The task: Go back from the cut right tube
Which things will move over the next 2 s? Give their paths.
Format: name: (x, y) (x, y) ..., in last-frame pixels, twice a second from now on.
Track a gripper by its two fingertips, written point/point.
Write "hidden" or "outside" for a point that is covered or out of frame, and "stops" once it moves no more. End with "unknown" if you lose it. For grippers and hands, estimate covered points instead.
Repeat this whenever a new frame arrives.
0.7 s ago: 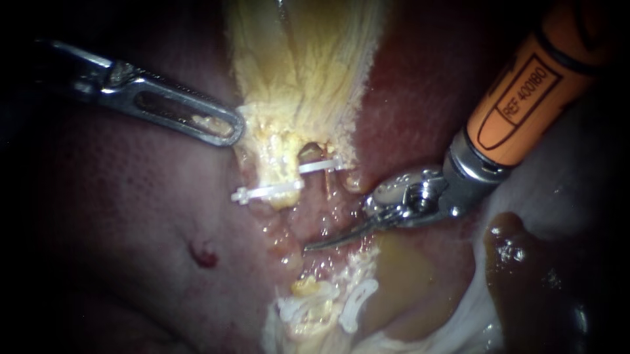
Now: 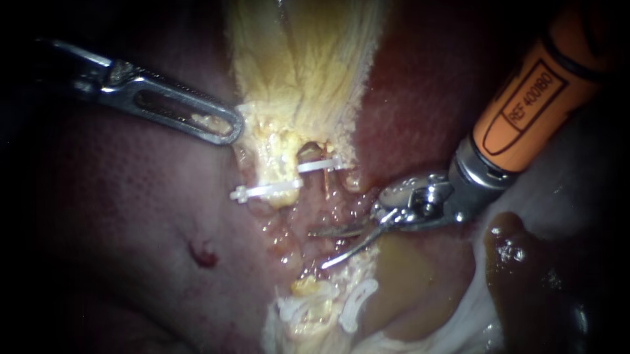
white surgical clip: (266, 190) (265, 189) (263, 187) (268, 189) (285, 198)
left gripper: (242, 128)/(240, 133) (242, 127)/(240, 132) (241, 126)/(239, 131) (247, 127)/(245, 132) (273, 137)/(270, 142)
right gripper: (309, 234)/(322, 267) (332, 204)/(337, 252) (367, 177)/(368, 235) (389, 169)/(393, 226) (391, 167)/(395, 224)

